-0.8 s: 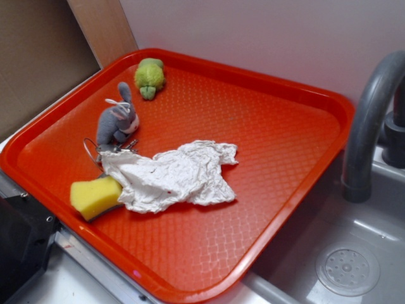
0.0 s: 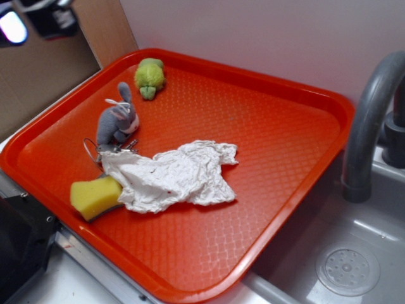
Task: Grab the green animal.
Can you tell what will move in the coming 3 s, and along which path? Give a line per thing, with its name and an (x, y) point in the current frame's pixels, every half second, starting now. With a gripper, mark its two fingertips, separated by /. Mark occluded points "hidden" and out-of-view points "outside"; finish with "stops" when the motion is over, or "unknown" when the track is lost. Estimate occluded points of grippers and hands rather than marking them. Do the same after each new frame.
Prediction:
green plush turtle: (149, 78) (149, 78) (149, 78) (149, 78) (146, 81) (134, 74) (110, 44)
robot's right gripper: (22, 38)/(62, 34) (89, 52)/(131, 35) (122, 69)/(159, 54) (131, 76)/(166, 64) (152, 81)/(179, 74) (138, 76)/(166, 73) (106, 31)/(139, 26)

